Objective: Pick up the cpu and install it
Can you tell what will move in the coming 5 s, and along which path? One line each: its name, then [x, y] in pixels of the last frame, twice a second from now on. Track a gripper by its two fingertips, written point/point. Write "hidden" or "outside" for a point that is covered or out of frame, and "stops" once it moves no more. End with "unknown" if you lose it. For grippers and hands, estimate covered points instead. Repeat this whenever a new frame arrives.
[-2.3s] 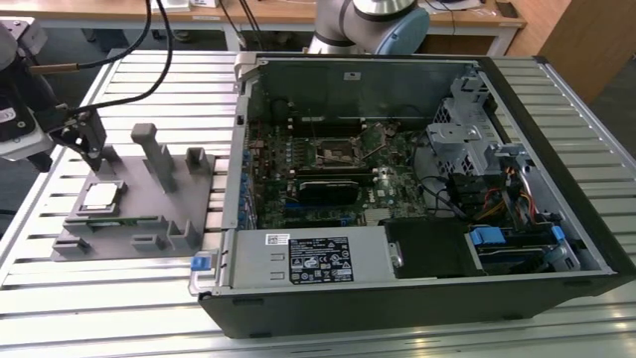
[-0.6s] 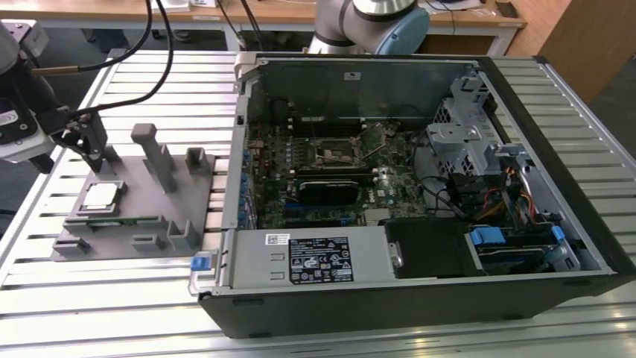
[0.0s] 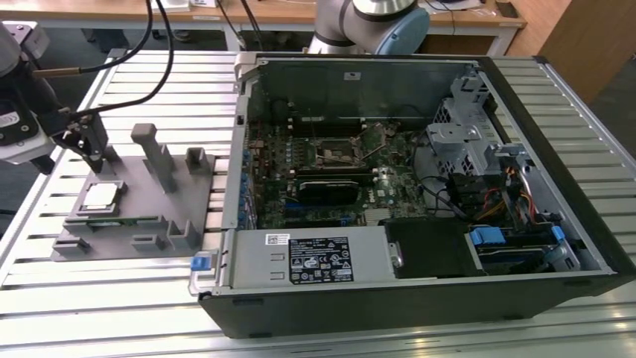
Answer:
gripper: [100, 170]/[56, 172] [101, 169]/[57, 170] [101, 171]/[58, 172] [103, 174]/[60, 175] [105, 176]/[63, 177] [107, 179]/[65, 180] [108, 181]/[67, 182] [110, 183]/[69, 184] [112, 186]/[72, 187] [114, 188]/[74, 189] [116, 190]/[76, 191]

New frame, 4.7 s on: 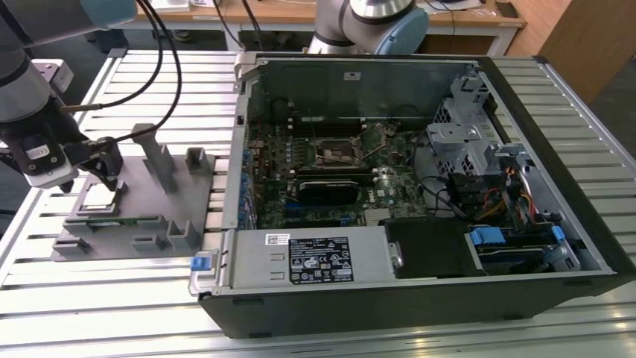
gripper: [115, 189]/[74, 190] [117, 191]/[77, 192] [118, 192]/[78, 193] [118, 193]/[78, 194] [119, 194]/[80, 195] [120, 196]/[81, 197] stops

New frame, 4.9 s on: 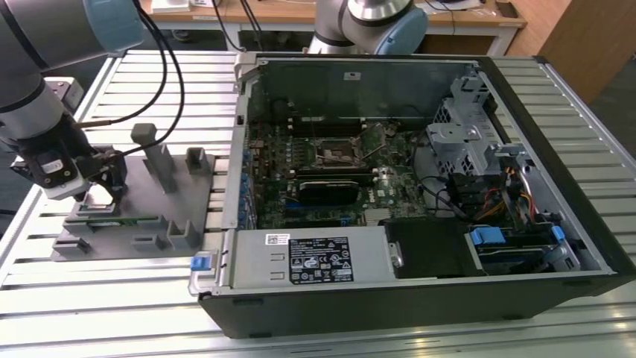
square silver CPU: [100, 195] [100, 195] [100, 195] [100, 194] [99, 193] [96, 191] [95, 190] [94, 189] stops

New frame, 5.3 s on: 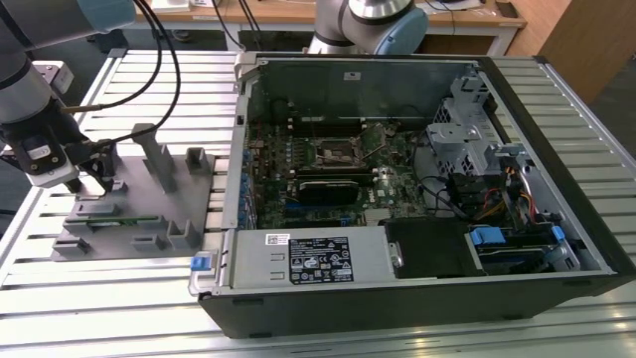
square silver CPU: [90, 185] [90, 184] [89, 183] [89, 182] [88, 181] [86, 180] [84, 178] [81, 174] [77, 169] [73, 165] [69, 160]
gripper: [110, 189]/[82, 190] [109, 188]/[81, 189] [109, 188]/[81, 188] [109, 187]/[80, 188] [108, 186]/[79, 187] [107, 185]/[78, 185] [105, 182]/[76, 183] [103, 180]/[74, 180] [101, 176]/[71, 177] [97, 171]/[67, 172] [93, 166]/[62, 167]

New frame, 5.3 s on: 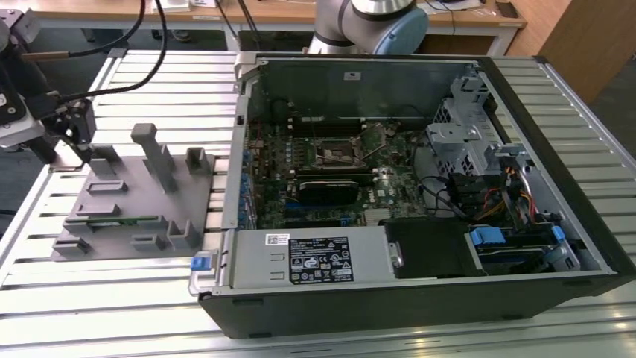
square silver CPU: [67, 157] [57, 146] [48, 135] [39, 124] [31, 114] [23, 103] [29, 101] [32, 97] [34, 92] [46, 92] [61, 91]
gripper: [89, 161]/[58, 161] [82, 150]/[49, 151] [74, 139]/[40, 140] [66, 129]/[31, 129] [58, 118]/[21, 118] [52, 108]/[14, 108] [56, 106]/[18, 106] [69, 105]/[32, 105] [66, 96]/[27, 96] [77, 95]/[38, 95] [90, 95]/[52, 95]

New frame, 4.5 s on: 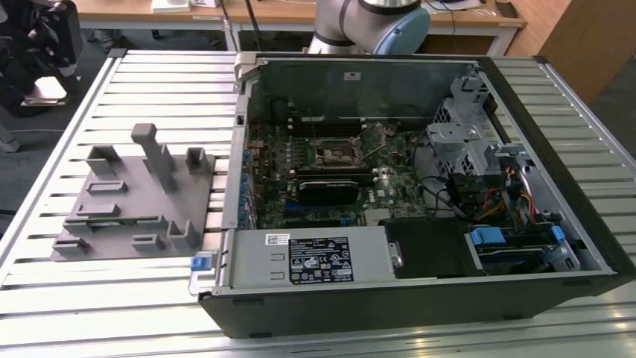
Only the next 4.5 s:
square silver CPU: [46, 92] [61, 91] [82, 90] [103, 89] [124, 89] [144, 89] [164, 90] [184, 90] [204, 91] [224, 91]
gripper: [77, 95]/[38, 95] [90, 95]/[52, 95] [110, 94]/[72, 94] [130, 94]/[93, 94] [149, 94]/[112, 94] [170, 94]/[134, 94] [190, 95]/[154, 95] [209, 96]/[174, 96] [227, 97]/[193, 97] [245, 97]/[212, 97]

